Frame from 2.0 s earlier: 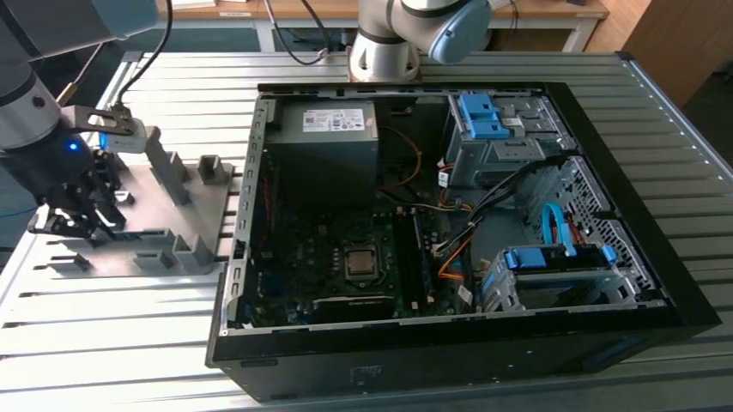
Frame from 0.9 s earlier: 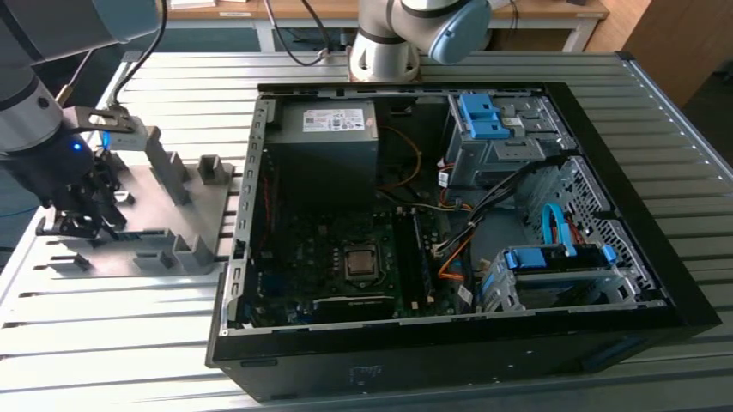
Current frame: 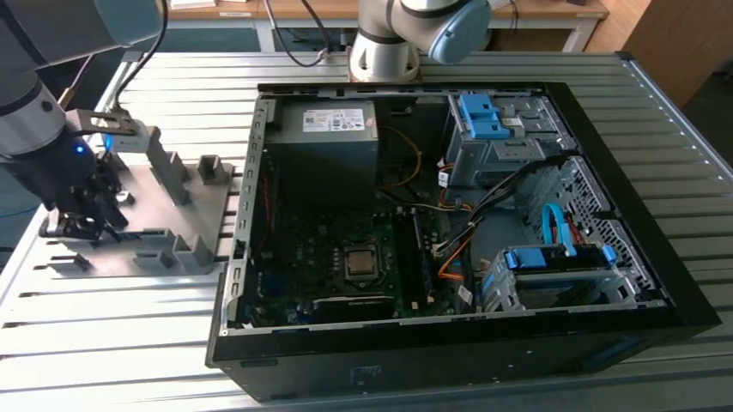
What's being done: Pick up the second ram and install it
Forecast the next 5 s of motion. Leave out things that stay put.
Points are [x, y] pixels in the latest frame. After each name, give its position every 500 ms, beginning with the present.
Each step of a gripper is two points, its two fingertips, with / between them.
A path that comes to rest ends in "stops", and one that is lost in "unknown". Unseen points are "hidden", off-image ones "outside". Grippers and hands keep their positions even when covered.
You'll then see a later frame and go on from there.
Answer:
RAM stick: [117, 239] [117, 238] [117, 238] [116, 238] [116, 237] [116, 237] [116, 237] [114, 235] [112, 233] [109, 228] [107, 223]
gripper: [120, 226]/[114, 242] [124, 228]/[117, 244] [126, 230]/[120, 246] [126, 230]/[120, 246] [125, 232]/[121, 243] [124, 237]/[123, 239] [124, 237]/[123, 239] [124, 237]/[123, 239] [122, 234]/[121, 237] [117, 227]/[116, 229] [112, 221]/[111, 224]

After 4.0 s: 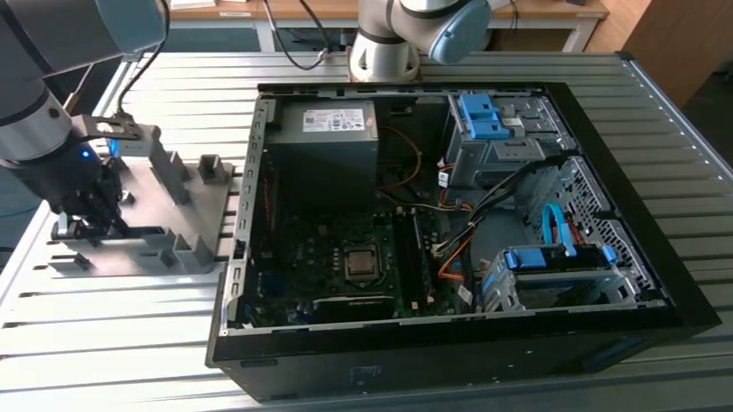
RAM stick: [112, 233] [109, 228] [107, 223] [104, 217] [101, 213] [98, 210] [96, 206] [93, 203] [90, 200] [87, 196] [84, 193]
gripper: [122, 234]/[121, 237] [117, 227]/[116, 229] [112, 221]/[111, 224] [109, 218]/[108, 220] [106, 214]/[105, 217] [104, 211]/[103, 214] [102, 209]/[101, 211] [100, 206]/[99, 208] [96, 201]/[95, 204] [94, 198]/[92, 200] [91, 195]/[90, 197]

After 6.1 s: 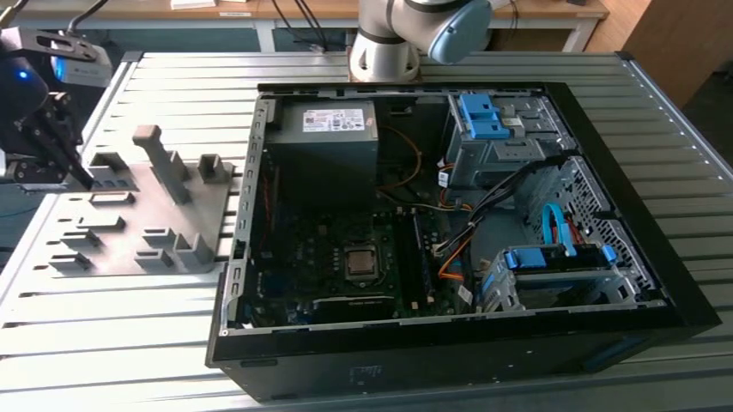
RAM stick: [77, 184] [74, 181] [72, 178] [70, 176] [67, 173] [66, 171] [63, 168] [59, 163] [53, 157] [49, 153] [45, 149]
gripper: [86, 187]/[85, 189] [83, 184]/[82, 186] [81, 182]/[80, 184] [79, 179]/[78, 182] [77, 177]/[76, 179] [76, 175]/[74, 177] [73, 172]/[72, 174] [68, 166]/[67, 168] [63, 159]/[61, 162] [60, 155]/[58, 158] [57, 152]/[55, 155]

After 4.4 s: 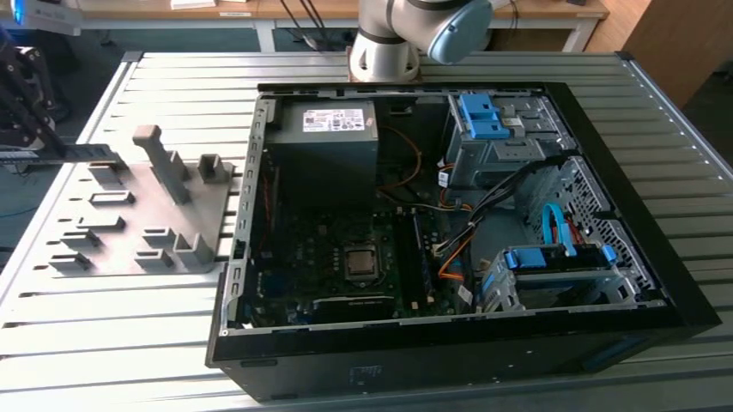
RAM stick: [49, 153] [46, 150] [42, 146] [39, 142] [36, 139] [33, 135] [29, 130] [29, 129] [32, 129] [39, 128] [46, 128]
gripper: [60, 156]/[59, 159] [57, 153]/[56, 156] [54, 150]/[53, 152] [52, 147]/[51, 150] [50, 145]/[49, 148] [46, 139]/[44, 142] [40, 133]/[39, 136] [40, 133]/[39, 136] [42, 133]/[41, 135] [51, 133]/[50, 135] [59, 132]/[57, 135]

